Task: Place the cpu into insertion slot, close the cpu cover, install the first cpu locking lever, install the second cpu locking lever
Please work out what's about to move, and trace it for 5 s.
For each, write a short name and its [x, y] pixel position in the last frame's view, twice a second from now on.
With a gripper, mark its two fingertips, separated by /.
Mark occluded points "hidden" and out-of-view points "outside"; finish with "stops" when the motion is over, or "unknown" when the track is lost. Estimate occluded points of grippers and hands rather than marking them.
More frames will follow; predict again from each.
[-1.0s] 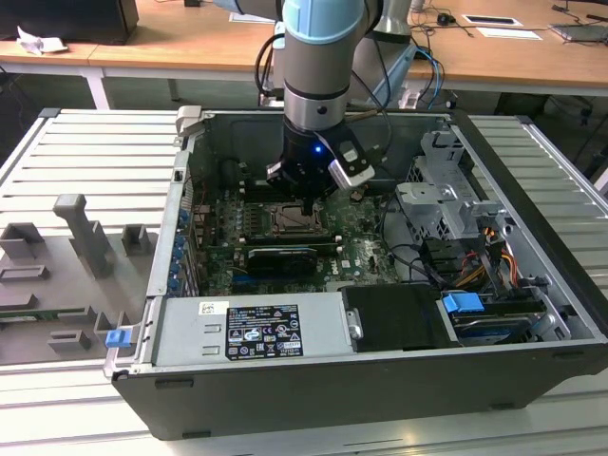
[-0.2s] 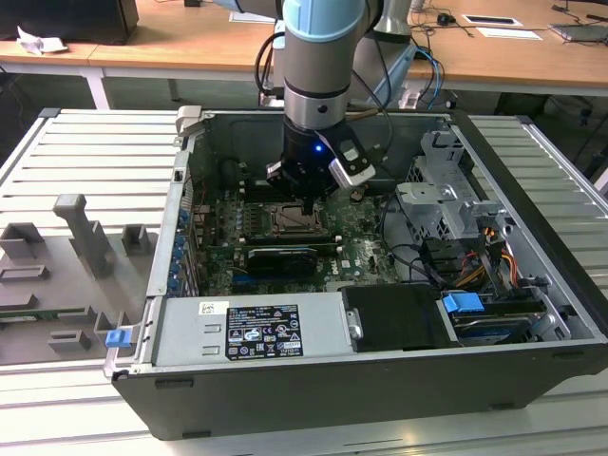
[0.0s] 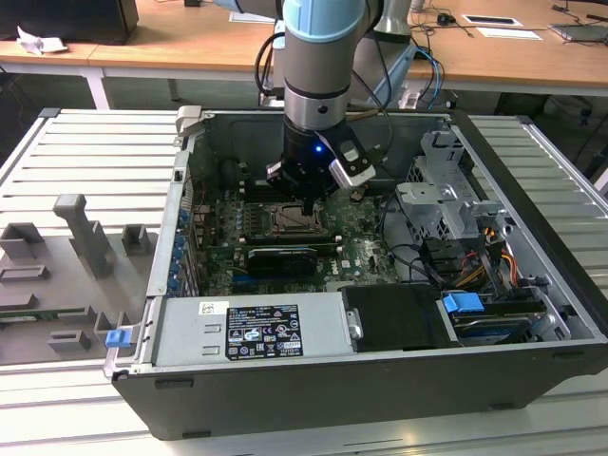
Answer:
gripper: [308, 217]/[307, 217] [308, 218]/[308, 218] [308, 220]/[308, 220] [309, 218]/[308, 218] [309, 220]/[309, 220] [310, 221]/[309, 221] [310, 223]/[310, 223] [311, 227]/[310, 227] [306, 228]/[305, 228] [292, 232]/[291, 232] [290, 232]/[290, 232]

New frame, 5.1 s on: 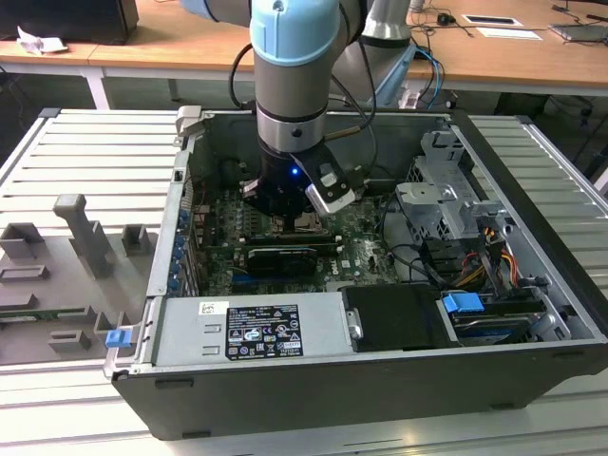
gripper: [290, 232]/[289, 232] [284, 232]/[284, 232] [280, 234]/[280, 234] [278, 236]/[277, 236] [277, 236]/[277, 236] [274, 236]/[273, 236] stops

